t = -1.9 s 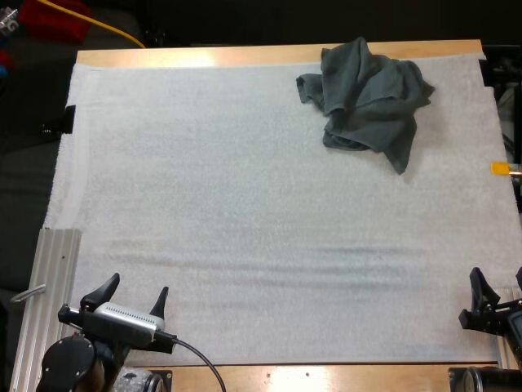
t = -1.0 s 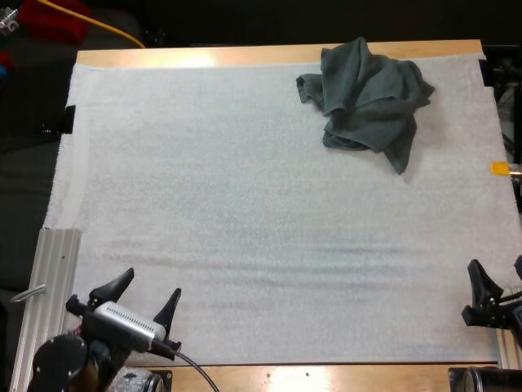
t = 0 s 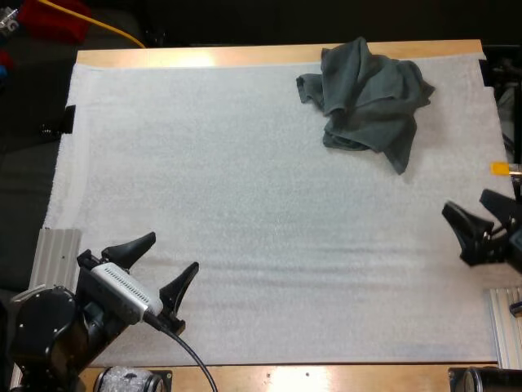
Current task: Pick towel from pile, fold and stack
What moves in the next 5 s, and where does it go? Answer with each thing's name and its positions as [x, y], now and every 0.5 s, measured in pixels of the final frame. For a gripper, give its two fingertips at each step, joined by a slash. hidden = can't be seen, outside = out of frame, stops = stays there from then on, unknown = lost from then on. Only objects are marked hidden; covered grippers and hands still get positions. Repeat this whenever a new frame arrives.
dark gray towel: [383, 103] [383, 103] [383, 103] [383, 103] [383, 103] [383, 103] [383, 103] [382, 98] [386, 90] [397, 69] [370, 129]
robot's right gripper: [446, 210]/[487, 187] [411, 155]/[449, 134] [357, 122]/[394, 111] [361, 122]/[397, 119] [370, 127]/[401, 136] [364, 123]/[391, 137] [374, 127]/[379, 130] [383, 96]/[383, 96] [389, 38]/[390, 38] [398, 7]/[399, 7] [368, 75]/[368, 75]

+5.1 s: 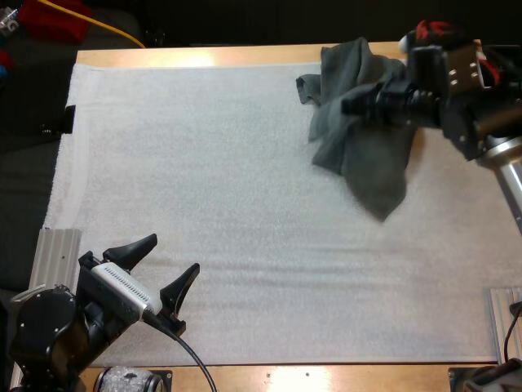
dark gray towel: [362, 145] [331, 172] [299, 199] [280, 216] [279, 217] [278, 218] [278, 219] [278, 219] [277, 219] [275, 218] [272, 218]
robot's left gripper: [159, 241]/[196, 265] [159, 241]/[196, 265] [159, 241]/[196, 265] [159, 241]/[196, 265] [159, 241]/[196, 265] [162, 259]/[198, 280] [163, 260]/[198, 281] [164, 277]/[199, 295] [174, 277]/[207, 293] [175, 283]/[207, 298] [175, 283]/[207, 298]
robot's right gripper: [358, 91]/[359, 91] [316, 153]/[316, 153] [260, 197]/[260, 196] [230, 215]/[254, 194] [262, 221]/[294, 184] [299, 205]/[335, 174] [342, 205]/[379, 186] [345, 221]/[379, 210] [335, 223]/[368, 216] [334, 223]/[355, 220] [343, 223]/[344, 223]

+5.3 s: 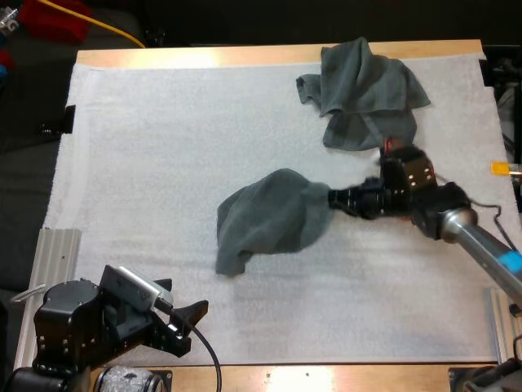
dark gray towel: [270, 217] [276, 207] [282, 196] [268, 206] [281, 187] [306, 173] [328, 170] [329, 170] stops
robot's left gripper: [175, 284]/[207, 298] [177, 285]/[208, 300] [177, 285]/[208, 300] [177, 285]/[208, 300] [177, 285]/[208, 300] [180, 285]/[211, 302] [181, 286]/[211, 302] [184, 265]/[214, 279] [189, 251]/[219, 260] stops
robot's right gripper: [333, 199]/[334, 199] [285, 161]/[285, 161] [286, 138]/[287, 138] [279, 153]/[280, 153] [307, 103]/[307, 103] [373, 87]/[377, 87] [382, 133]/[418, 127] [387, 169]/[423, 163] [386, 210]/[421, 209] [377, 209]/[407, 218] [368, 206]/[395, 220]

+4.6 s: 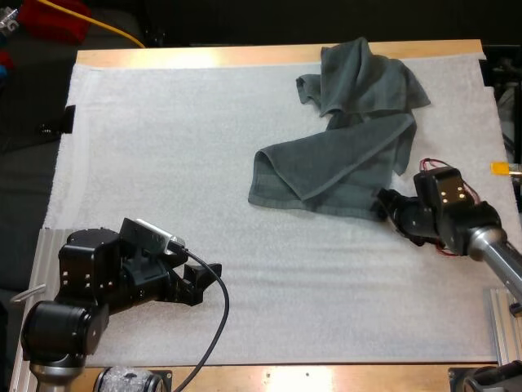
dark gray towel: [329, 170] [332, 174] [335, 178] [339, 183] [340, 184] [343, 186] [343, 186] [343, 186] [344, 187] [331, 190] [310, 215]
robot's left gripper: [192, 251]/[222, 259] [192, 251]/[222, 259] [193, 247]/[222, 256] [206, 215]/[234, 220] [230, 195]/[253, 195] [254, 201]/[276, 196] [261, 198]/[282, 188] [284, 216]/[306, 206] [286, 212]/[289, 211] [265, 205]/[265, 205] [250, 209]/[251, 209]
robot's right gripper: [374, 208]/[403, 218] [366, 205]/[392, 219] [376, 207]/[378, 208] [385, 227]/[387, 228] [390, 227]/[391, 228] [391, 231]/[393, 231] [391, 231]/[393, 231] [391, 231]/[393, 231] [391, 232]/[392, 232] [385, 218]/[386, 218] [373, 208]/[375, 208]

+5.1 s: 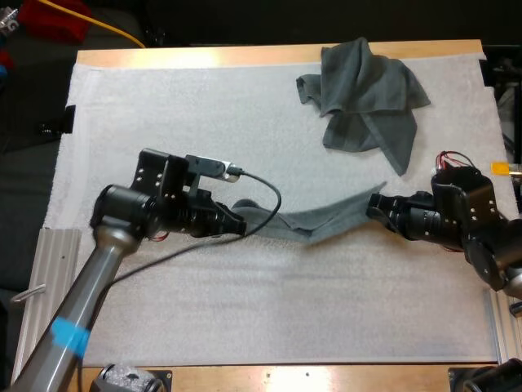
dark gray towel: [306, 220] [297, 240] [294, 260] [295, 275] [295, 290] [296, 296] [298, 292] [296, 272] [295, 258] [296, 251] [296, 245]
robot's left gripper: [247, 212]/[247, 212] [230, 236]/[230, 236] [218, 264]/[219, 264] [211, 267]/[212, 267] [222, 274]/[222, 274] [224, 288]/[225, 289] [228, 269]/[229, 269] [233, 225]/[233, 225] [237, 205]/[238, 205] [249, 193]/[249, 193] [241, 182]/[242, 182]
robot's right gripper: [371, 206]/[373, 206] [358, 218]/[360, 217] [369, 248]/[370, 248] [376, 255]/[378, 254] [368, 272]/[370, 271] [366, 281]/[368, 280] [353, 260]/[355, 259] [344, 215]/[346, 215] [338, 198]/[340, 198] [344, 187]/[346, 187] [341, 175]/[346, 176]

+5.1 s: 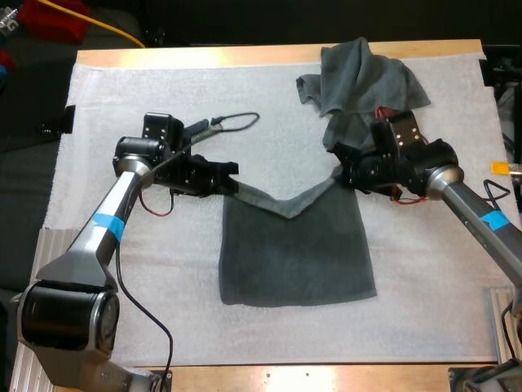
robot's left gripper: [241, 177]/[243, 175] [230, 172]/[249, 153] [224, 176]/[242, 165] [207, 201]/[229, 194] [196, 251]/[220, 249] [187, 293]/[212, 292] [184, 296]/[209, 296] stops
robot's right gripper: [335, 169]/[346, 172] [321, 154]/[344, 161] [328, 163]/[353, 165] [328, 196]/[355, 190] [347, 237]/[376, 224] [373, 257]/[405, 242] [402, 284]/[433, 270] [388, 296]/[418, 285] [376, 290]/[402, 286] [372, 299]/[392, 301] [370, 295]/[390, 299]

